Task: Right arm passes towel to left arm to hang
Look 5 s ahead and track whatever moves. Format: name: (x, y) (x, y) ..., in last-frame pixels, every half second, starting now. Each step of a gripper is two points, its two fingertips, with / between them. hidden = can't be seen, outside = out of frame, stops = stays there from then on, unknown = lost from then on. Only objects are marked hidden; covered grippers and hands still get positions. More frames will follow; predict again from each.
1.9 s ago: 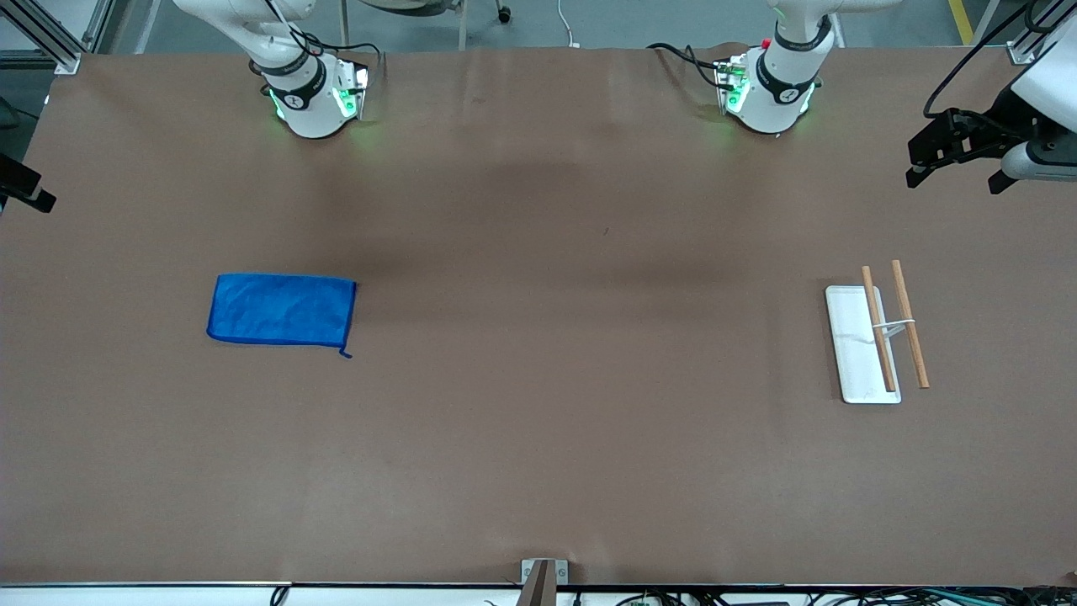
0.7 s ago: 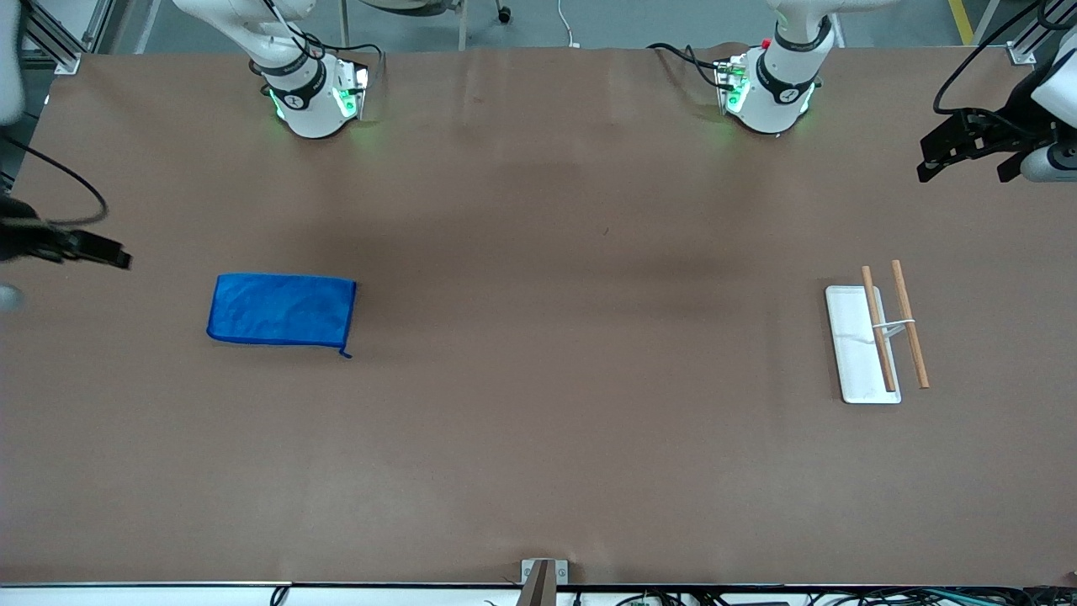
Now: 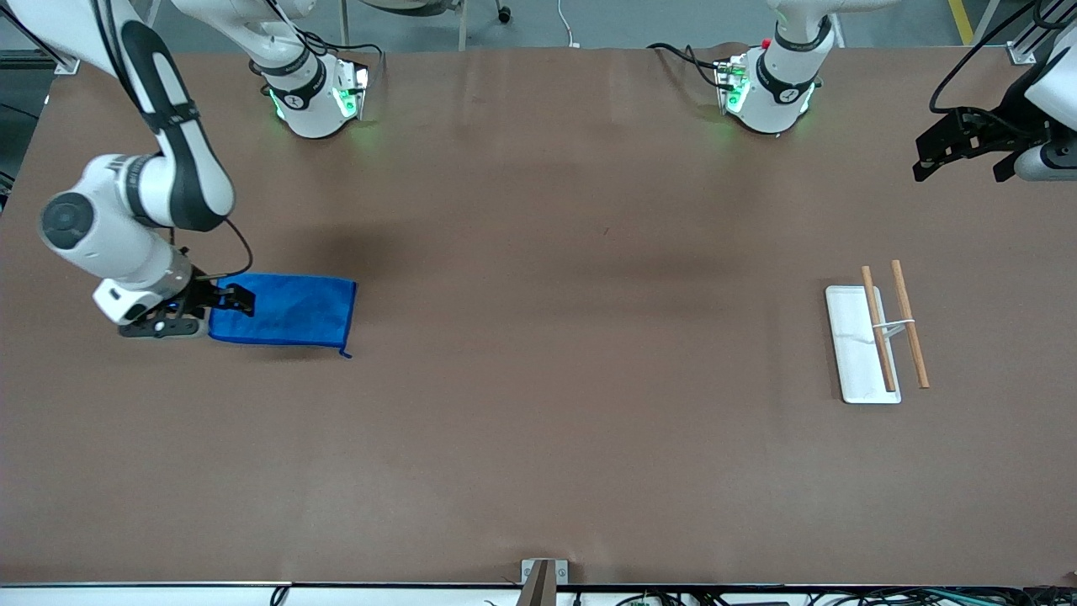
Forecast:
blue towel: (283, 310) (283, 310) (287, 310) (289, 312) (278, 314) (326, 309) (406, 301) (483, 281) (545, 254) (578, 247) (591, 250)
robot's left gripper: (919, 175)/(992, 176) (918, 175)/(992, 176) (917, 175)/(991, 176) (917, 175)/(991, 176) (917, 175)/(990, 176) (883, 180)/(947, 186) (772, 263)/(805, 281) (701, 281)/(711, 300) (642, 286)/(635, 300) (610, 273)/(590, 284) (624, 256)/(598, 264)
robot's right gripper: (201, 314)/(247, 312) (233, 319)/(275, 317) (241, 316)/(278, 314) (257, 318)/(264, 317) (247, 315)/(249, 315) (243, 316)/(245, 315) (365, 304)/(368, 303) (475, 280)/(477, 280) (544, 243)/(546, 243) (591, 243)/(593, 243) (596, 245)/(597, 245)

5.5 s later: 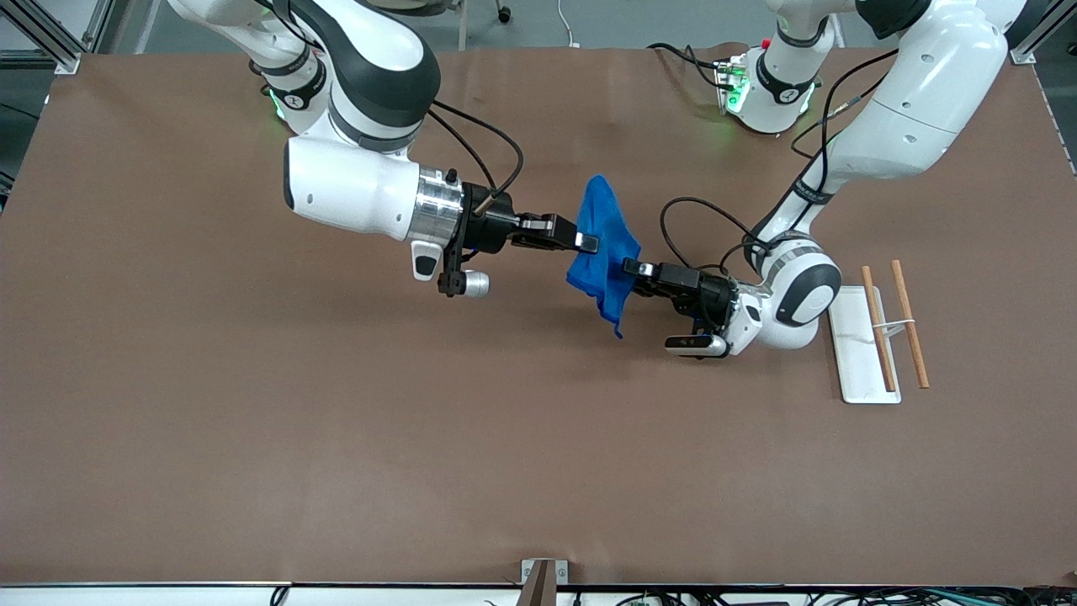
blue towel: (602, 253) (640, 276) (677, 299) (716, 319) (763, 313) (810, 306) (856, 305) (892, 318) (913, 316) (922, 315) (908, 319)
robot's left gripper: (624, 262)/(610, 266) (630, 272)/(629, 272) (671, 285)/(670, 285) (724, 291)/(724, 291) (788, 292)/(788, 292) (843, 283)/(843, 282) (878, 290)/(879, 289) (931, 303)/(932, 303) (972, 305)/(973, 304) (982, 310)/(983, 309) (982, 313)/(986, 310)
robot's right gripper: (596, 245)/(597, 245) (596, 245)/(597, 245) (574, 256)/(590, 254) (390, 296)/(433, 294) (190, 306)/(242, 317) (57, 239)/(119, 249) outside/(44, 204) outside/(57, 209) stops

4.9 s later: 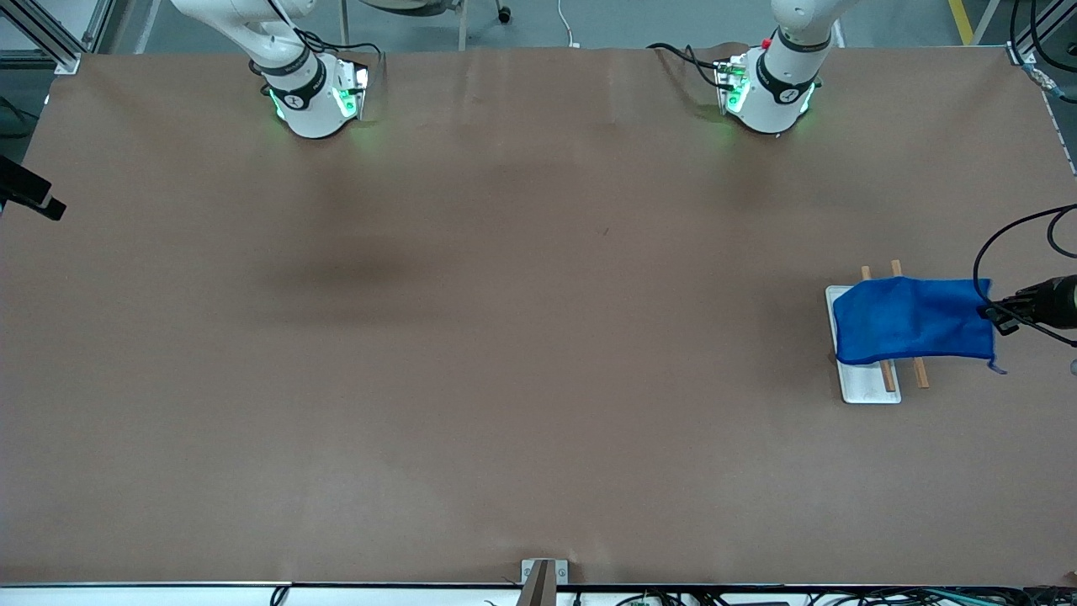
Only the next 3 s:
blue towel: (912, 318) (879, 321) stops
robot's left gripper: (981, 313)/(985, 311) (982, 316)/(993, 308) (998, 333)/(1044, 311) (993, 307)/(1056, 290) (977, 266)/(1049, 254) (975, 213)/(1053, 208) (912, 180)/(987, 181)

